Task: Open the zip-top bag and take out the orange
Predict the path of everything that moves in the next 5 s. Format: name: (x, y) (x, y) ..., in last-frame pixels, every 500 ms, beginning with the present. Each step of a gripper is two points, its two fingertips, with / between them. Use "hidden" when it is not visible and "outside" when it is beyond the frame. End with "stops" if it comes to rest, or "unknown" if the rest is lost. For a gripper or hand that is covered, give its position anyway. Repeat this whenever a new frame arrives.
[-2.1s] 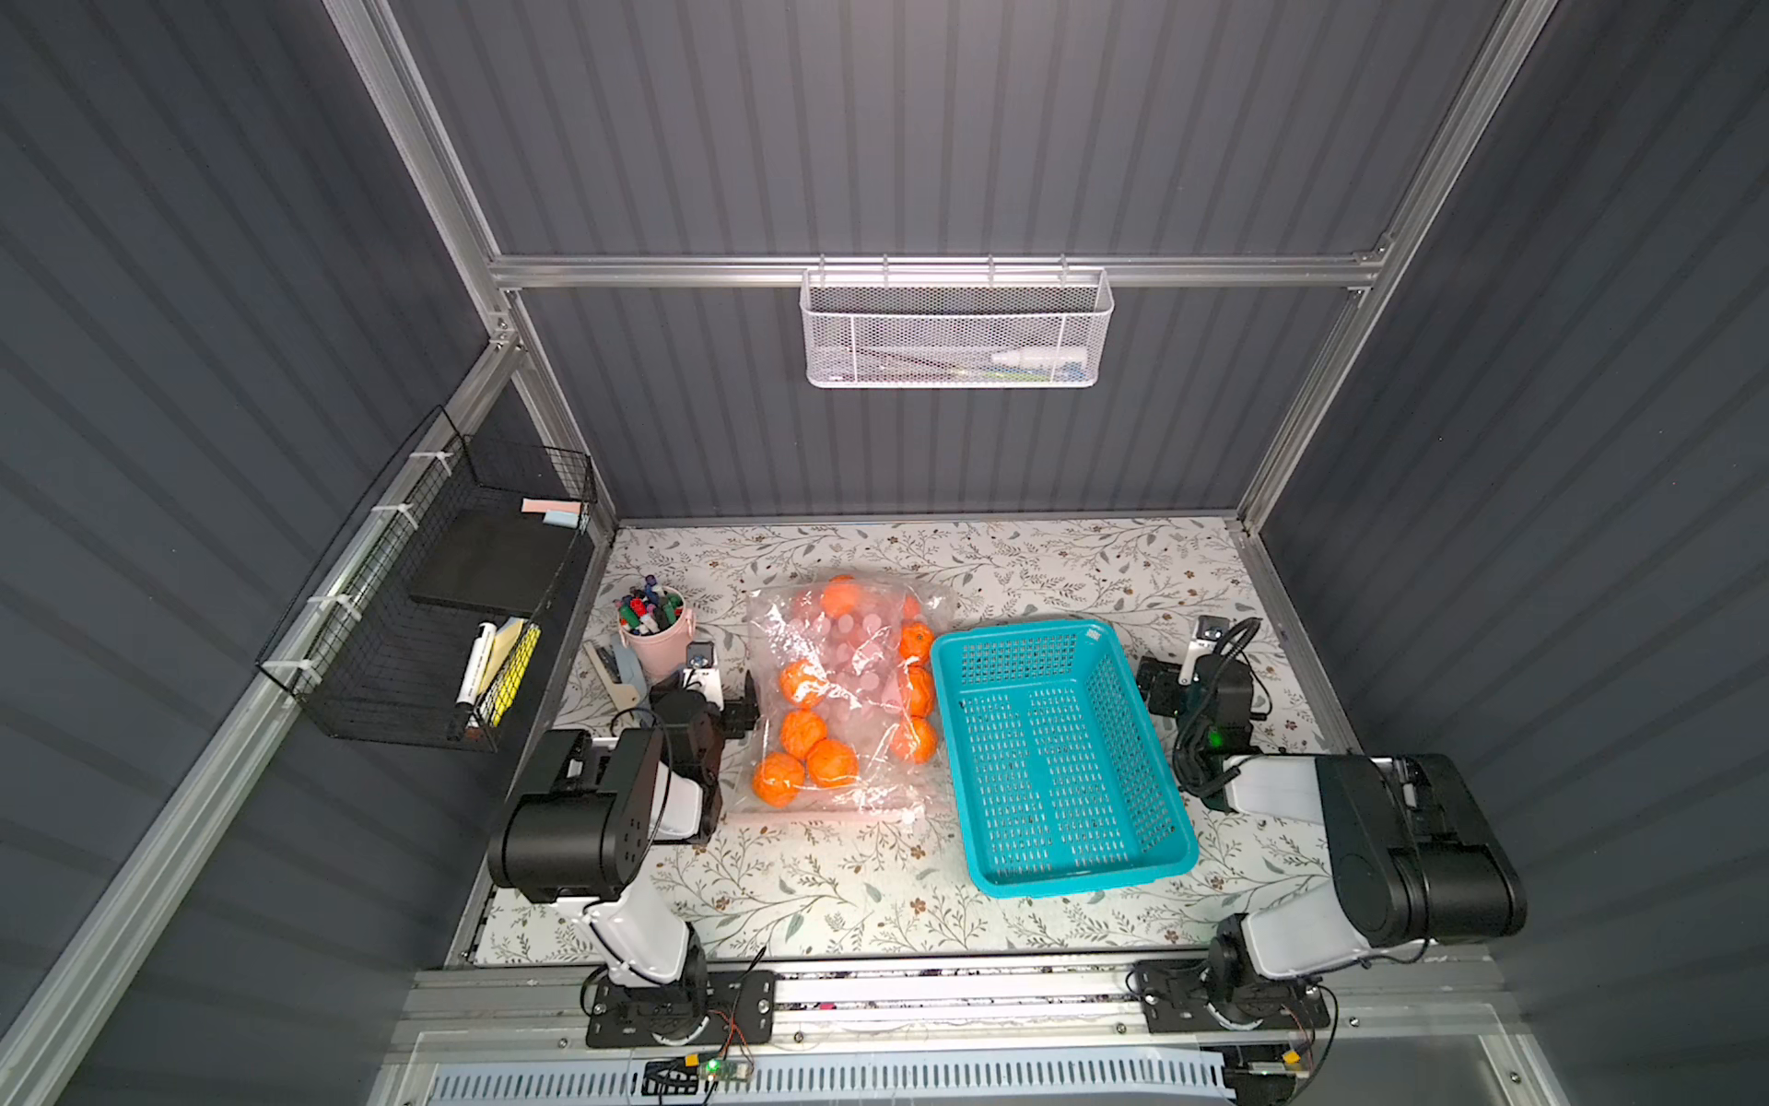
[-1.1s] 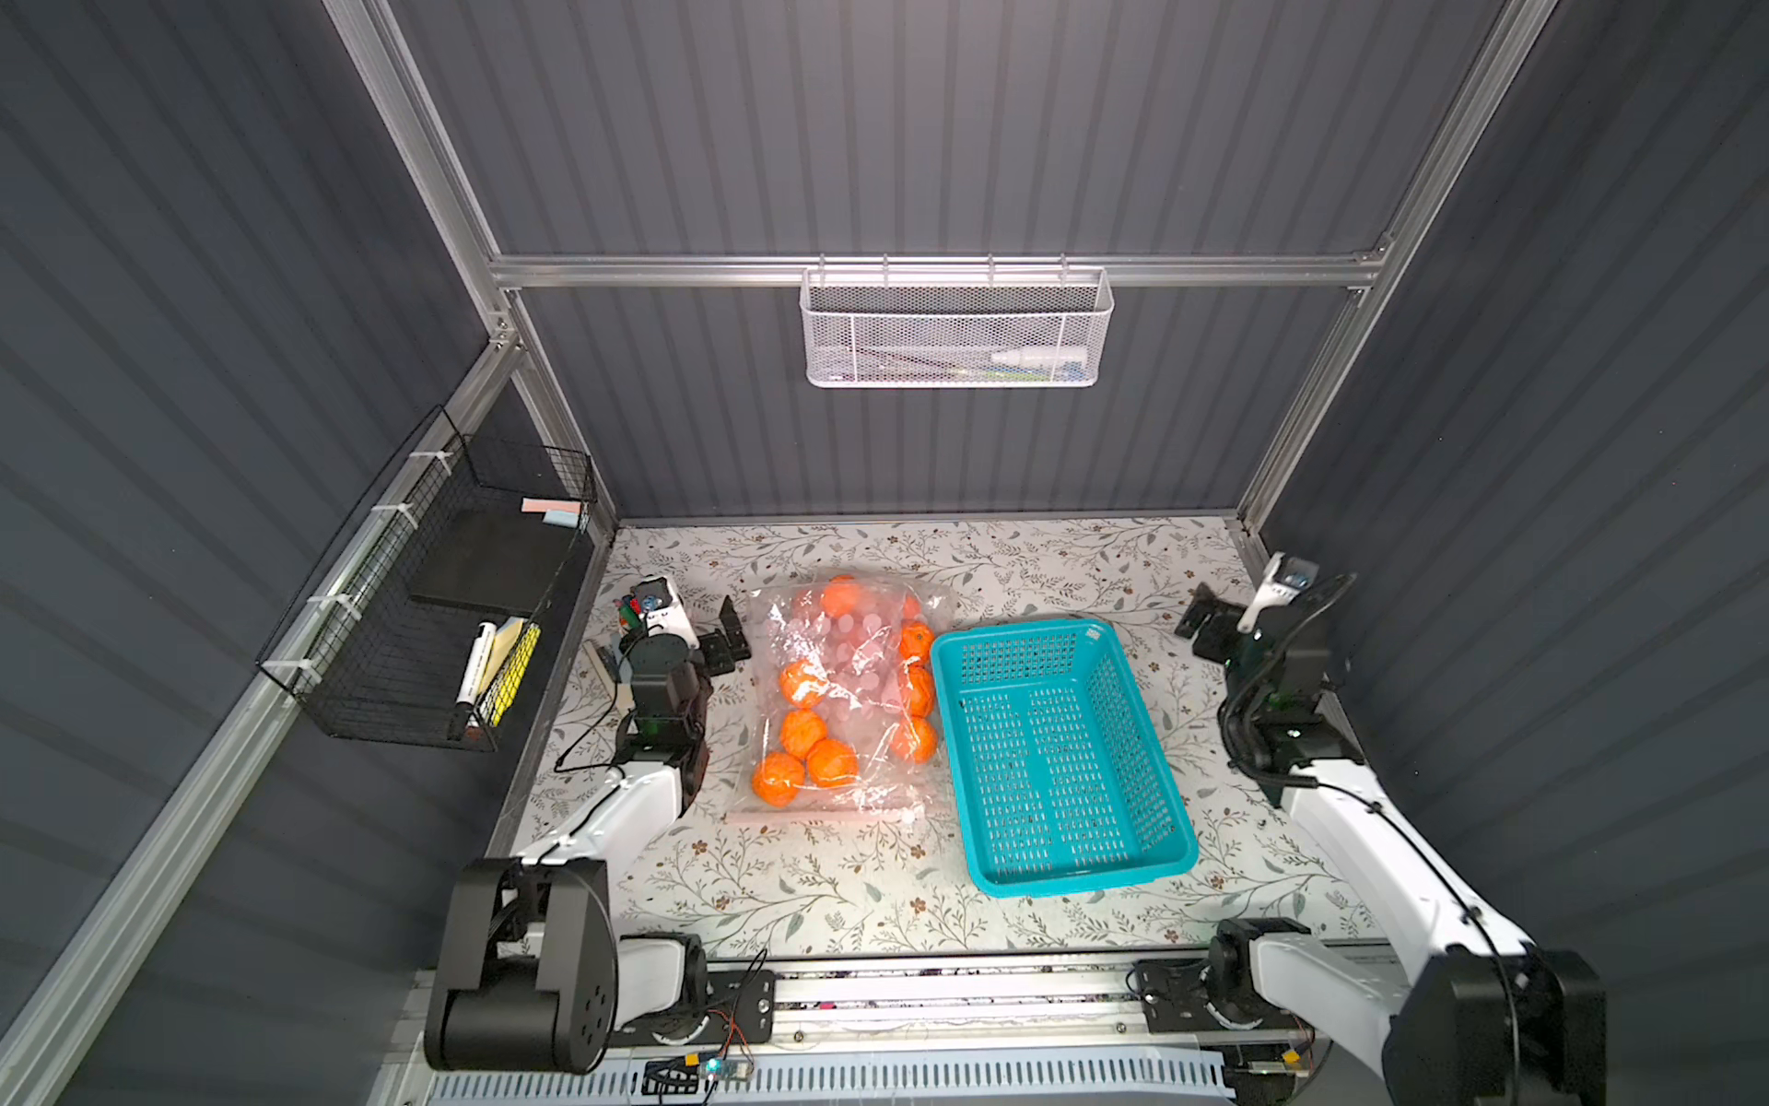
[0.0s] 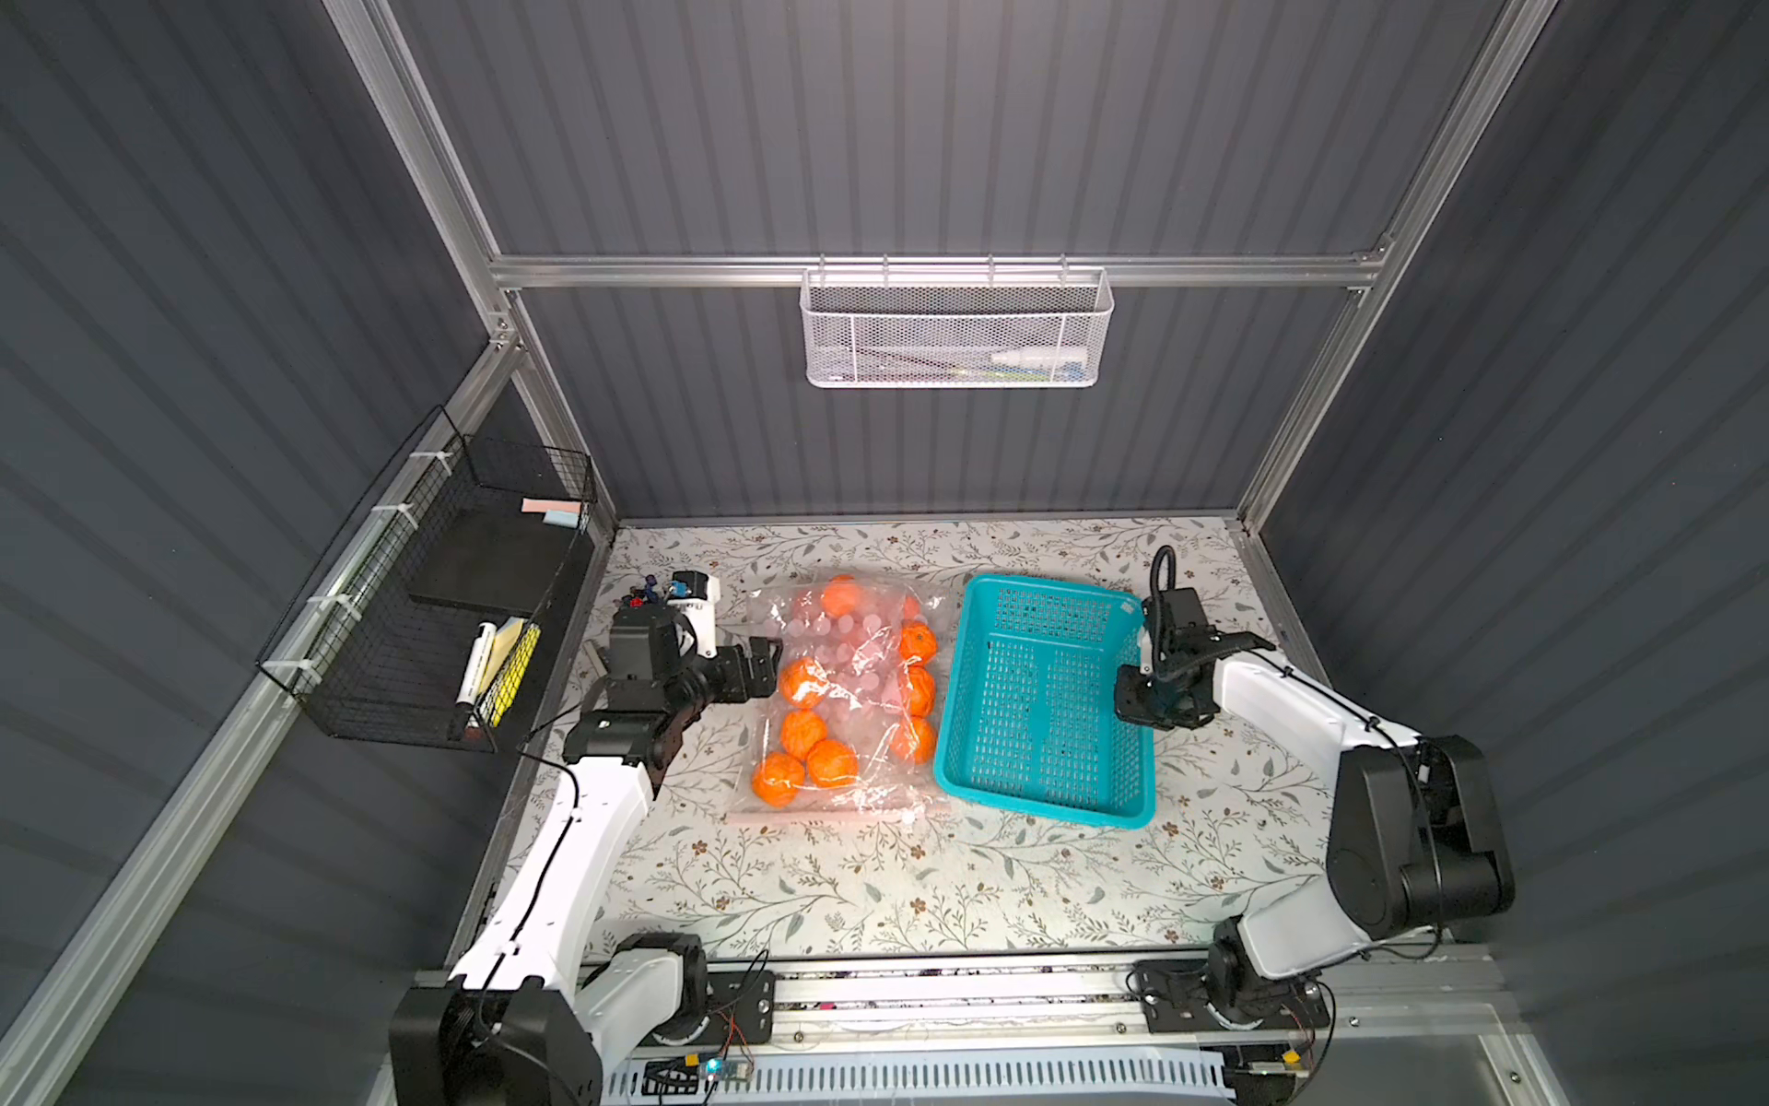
teal plastic basket: (1048, 700) (1073, 674) stops
right gripper: (1122, 672)/(1117, 711) (1143, 630)/(1135, 667) (982, 749)/(979, 764) (940, 771)/(936, 786) (908, 785)/(903, 801) (891, 789)/(887, 804) (886, 793)/(883, 807) (882, 810)/(876, 821) (882, 838)/(879, 852) (887, 829)/(884, 843) (887, 824)/(884, 835)

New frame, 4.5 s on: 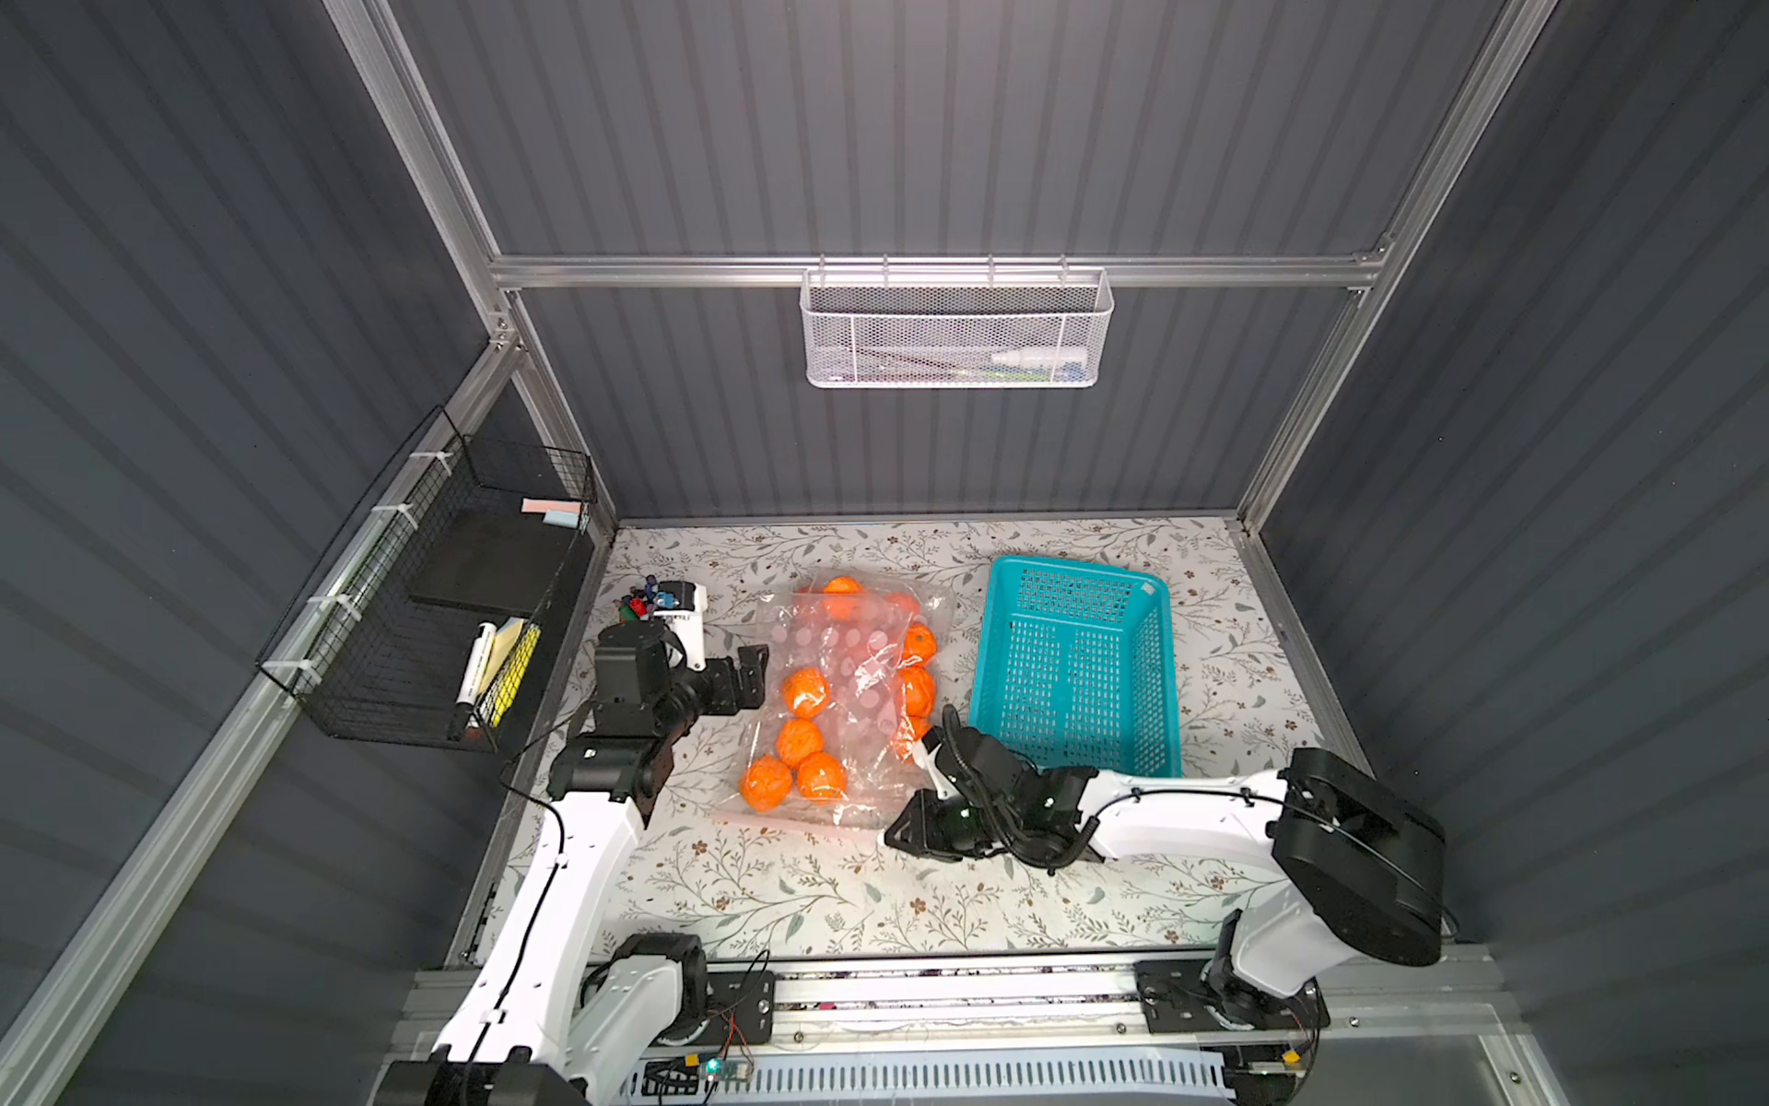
clear zip-top bag of oranges: (821, 744) (821, 744) (814, 735) (821, 702) stops
orange: (821, 780) (818, 777) (817, 769) (837, 730) hidden hidden hidden hidden hidden hidden hidden
left gripper: (766, 647)/(763, 700) (766, 647)/(763, 700) (778, 649)/(779, 697) (837, 658)/(860, 683) (868, 686)/(890, 724) (865, 677)/(874, 697) (861, 681)/(868, 696) (858, 685)/(863, 694) stops
right gripper: (887, 829)/(884, 843) (887, 824)/(884, 835) (877, 782)/(875, 790) (882, 666)/(884, 675) (879, 666)/(882, 675) (871, 669)/(874, 677) (867, 670)/(870, 679) (863, 672)/(866, 680) (872, 661)/(877, 674) (883, 647)/(892, 666) (890, 649)/(901, 672)

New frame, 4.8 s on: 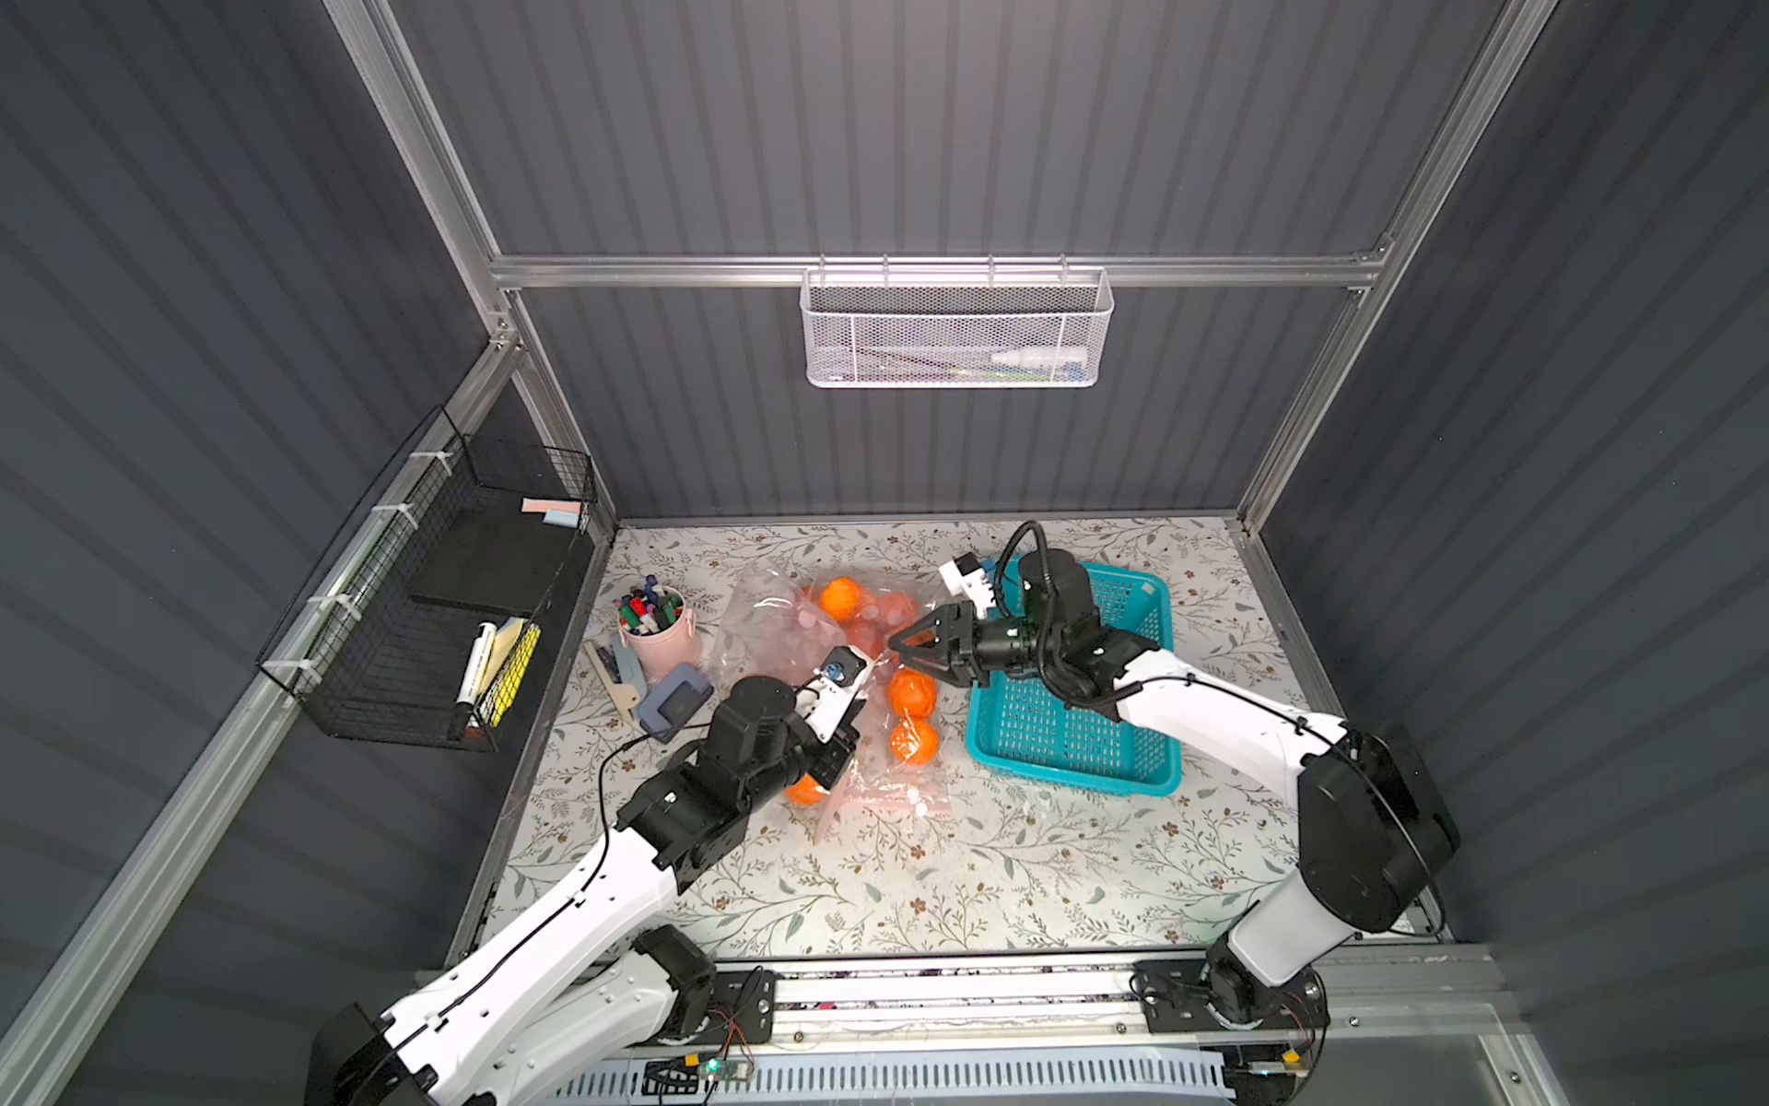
clear zip-top bag of oranges: (818, 708) (815, 716) (813, 724) (813, 724) (813, 724) (813, 724) (815, 722) (815, 724) (820, 721) (847, 724) (869, 715)
right gripper: (890, 639)/(901, 661) (890, 664)/(901, 690) (890, 688)/(901, 719) (876, 697)/(884, 727) (866, 699)/(874, 722) (870, 710)/(874, 719) (873, 711)/(876, 719) (874, 712)/(876, 721) (876, 707)/(879, 716) (892, 669)/(894, 677) (916, 626)/(918, 634)

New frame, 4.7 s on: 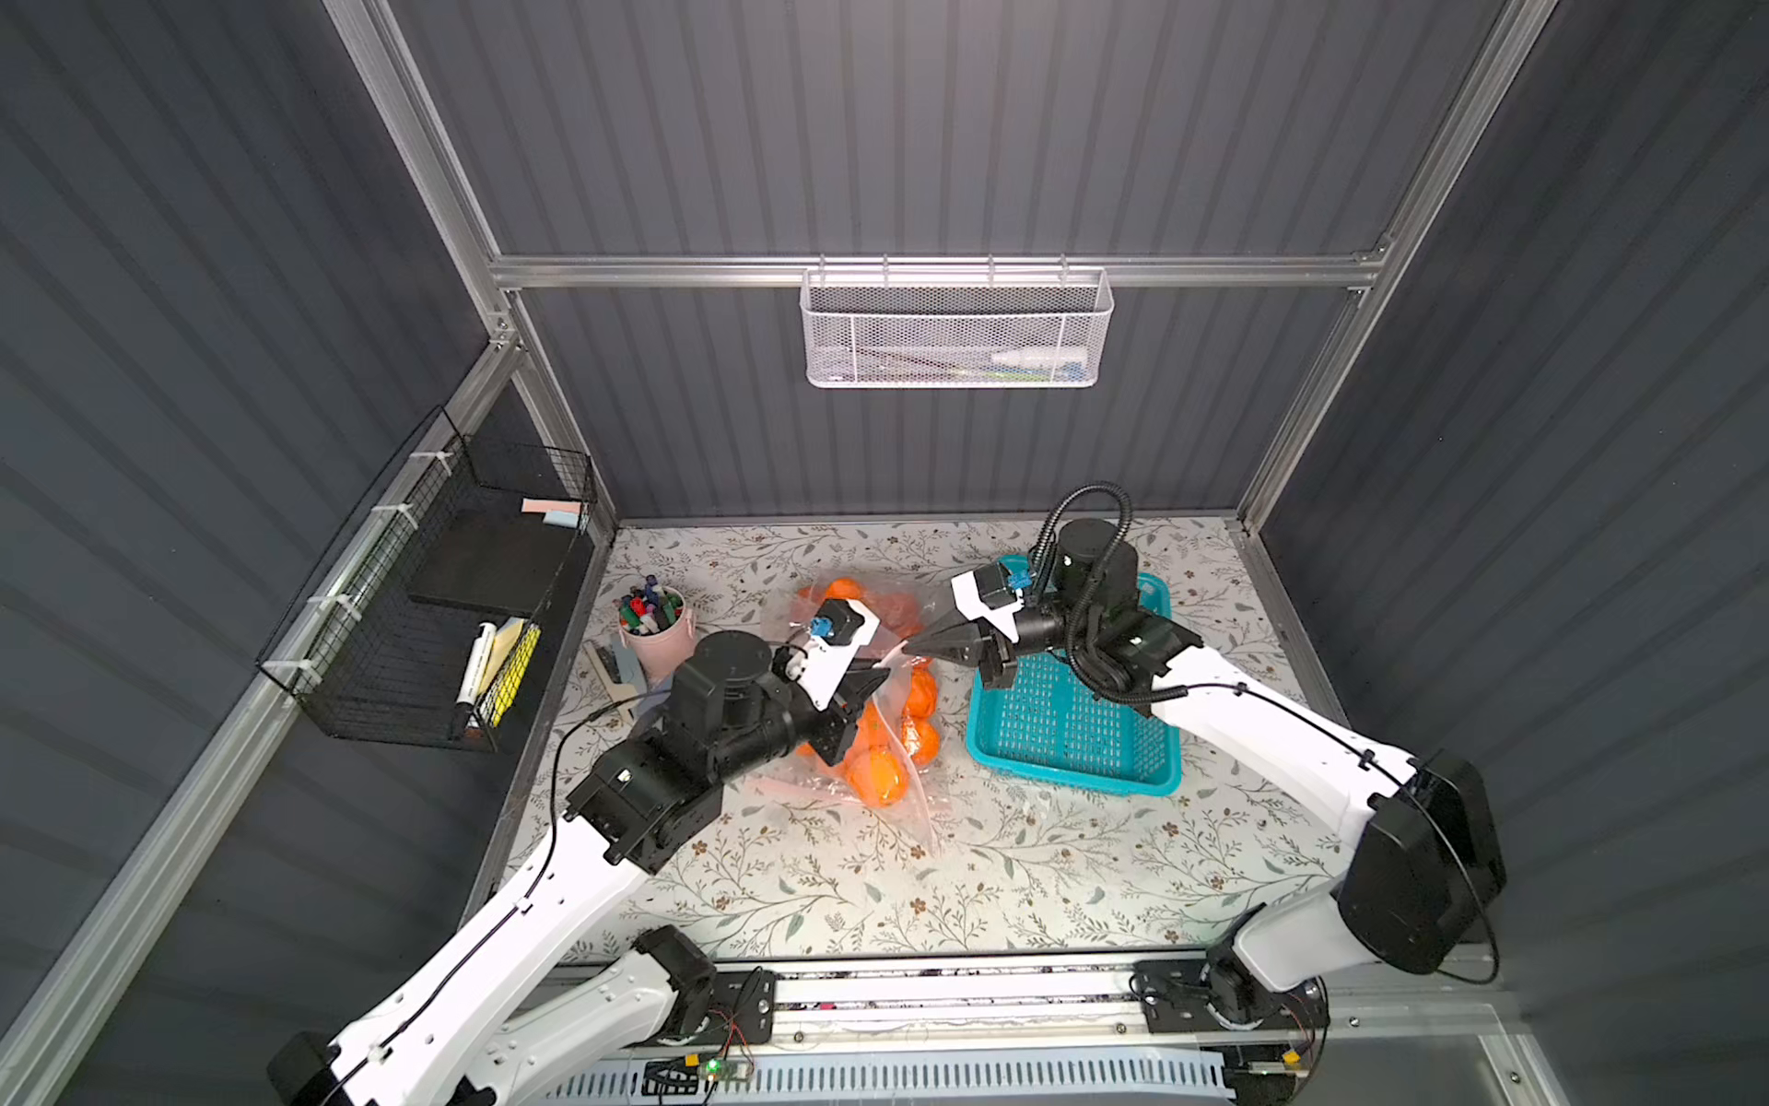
clear zip-top bag of oranges: (865, 727) (872, 708) (879, 688) (884, 676) (888, 665) (895, 661) (901, 669) (887, 677) (884, 680) (851, 633) (837, 697)
orange: (876, 738) (876, 721) (876, 704) (882, 694) (896, 688) (899, 686) (898, 697) (890, 719) (890, 722) (862, 683) hidden
left gripper: (884, 664)/(890, 672) (871, 664)/(876, 672) (857, 664)/(862, 672) (846, 669)/(851, 677) (832, 683)/(838, 691) (835, 697)/(842, 708) (862, 702)/(879, 719) (901, 653)/(915, 666) (907, 664)/(912, 672) (818, 595)/(824, 603) (873, 672)/(876, 683)
right gripper: (901, 644)/(904, 653) (926, 613)/(928, 621) (952, 582)/(952, 590) (969, 562)/(969, 571) (980, 544)/(980, 552) (987, 531)/(987, 540) (981, 536)/(981, 545) (970, 556)/(970, 564) (967, 559)/(967, 567) (978, 531)/(965, 581) (984, 567)/(973, 589)

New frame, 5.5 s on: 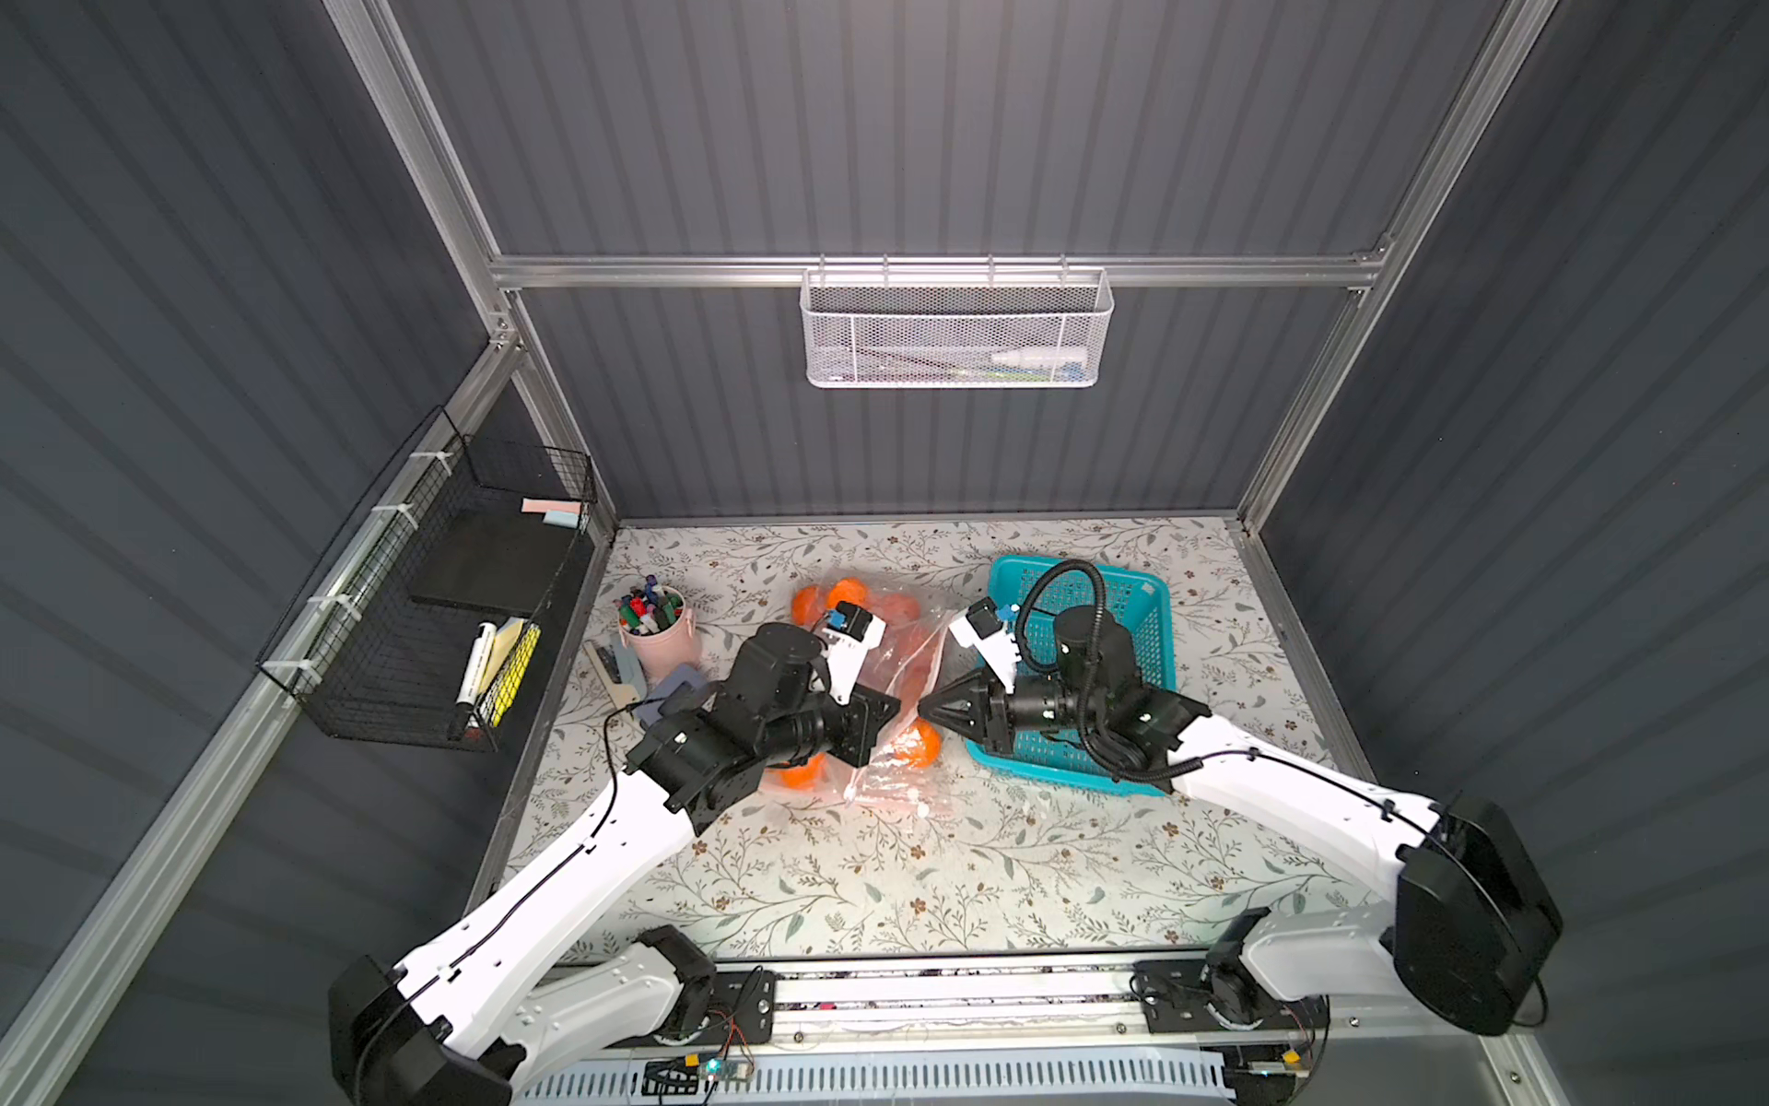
clear zip-top bag of oranges: (846, 702) (845, 708) (844, 729) (840, 737) (837, 738) (837, 741) (835, 755) (833, 771) (821, 784) (809, 790) (827, 794)
orange: hidden hidden (813, 724) (807, 726) (805, 725) (811, 728) (819, 735) (839, 770) (866, 822) (858, 824) (886, 820)
left gripper: (895, 697)/(901, 705) (880, 691)/(886, 707) (823, 660)/(829, 703) (780, 660)/(789, 707) (767, 664)/(777, 705) (769, 677)/(777, 700) (765, 674)/(770, 689) (774, 671)/(774, 682) (772, 680)/(772, 691) (762, 692)/(764, 706) (752, 694)/(754, 708)
right gripper: (923, 697)/(920, 711) (897, 703)/(900, 712) (894, 717)/(897, 725) (888, 725)/(890, 733) (885, 728)/(888, 736) (888, 734)/(891, 743) (891, 758)/(893, 771) (893, 797)/(891, 821) (878, 818)/(880, 854) (859, 804)/(860, 849) (883, 798)/(889, 845)

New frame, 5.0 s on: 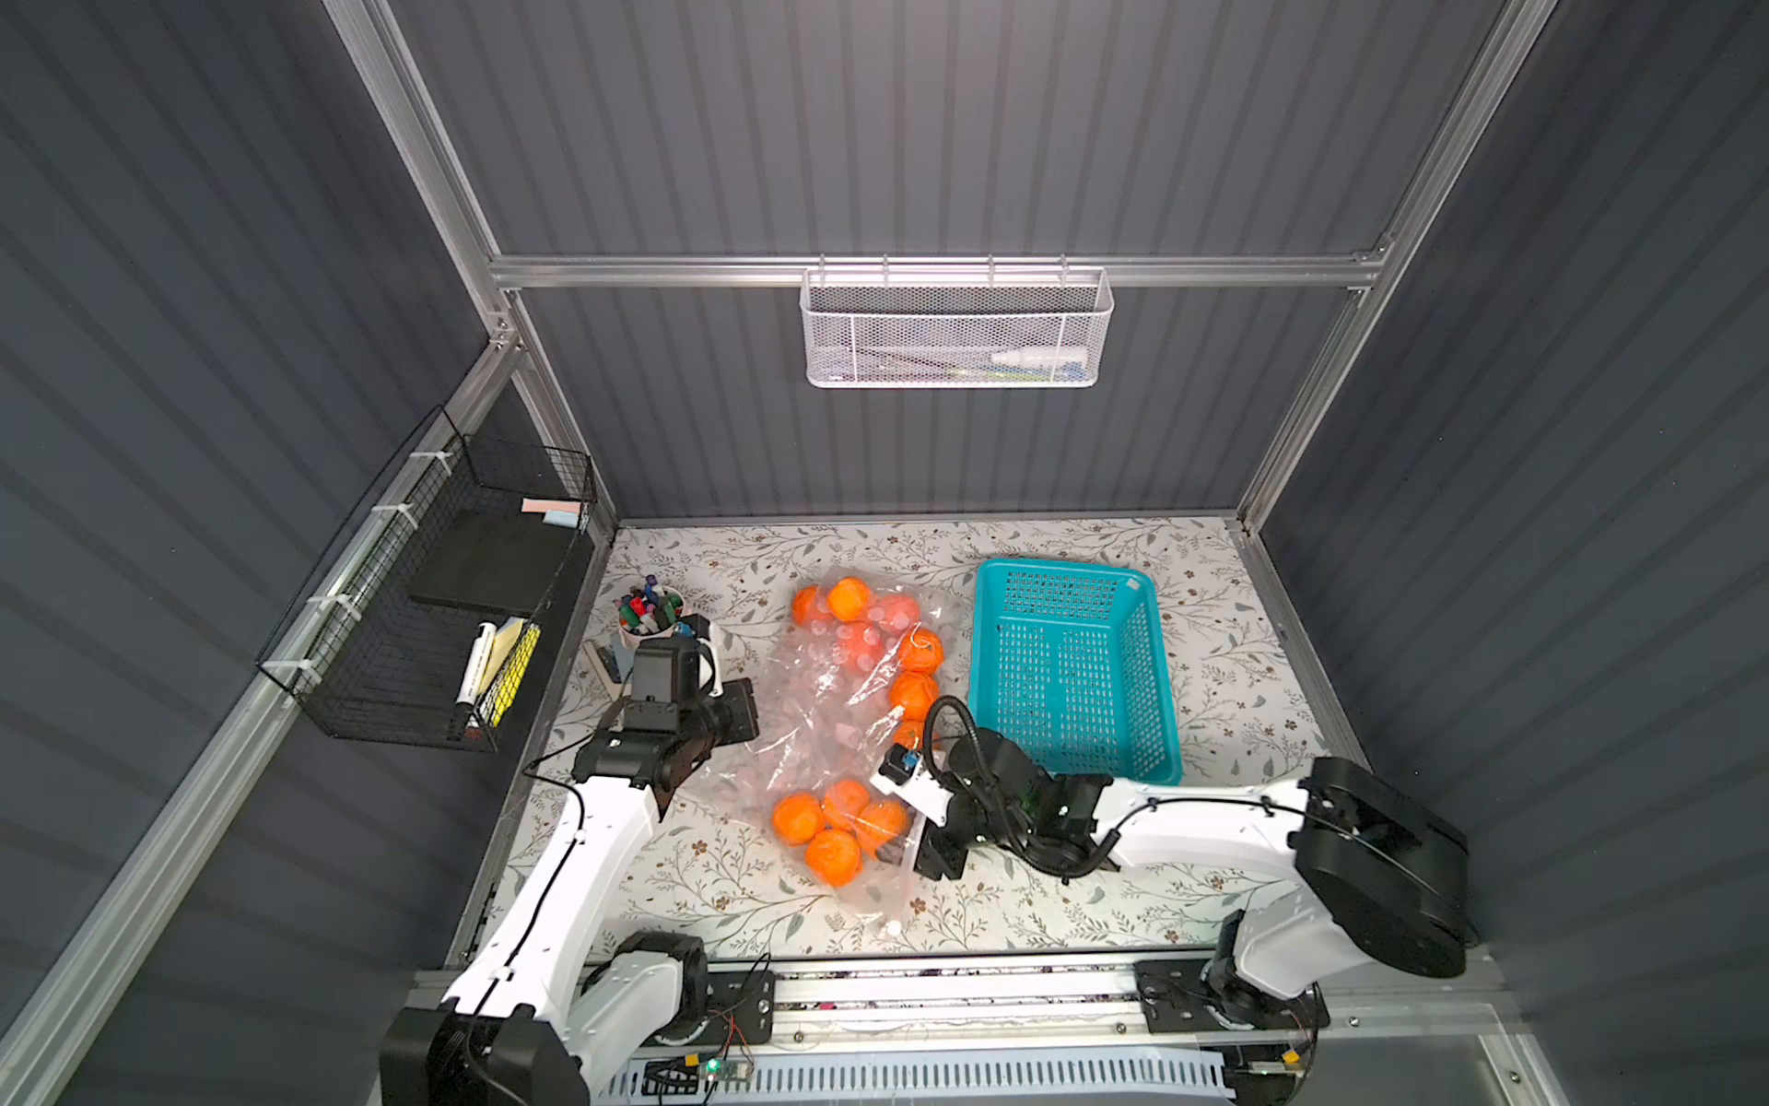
orange: (882, 821) (944, 805) (998, 690) (1017, 630) stops
right gripper: (879, 799)/(884, 846) (939, 783)/(944, 832) (991, 672)/(996, 713) (1006, 611)/(1010, 647) (998, 603)/(999, 639) (993, 745)/(1047, 793) (941, 822)/(986, 866) (901, 811)/(940, 858) (863, 794)/(895, 844) (838, 783)/(865, 834) (845, 790)/(860, 829)

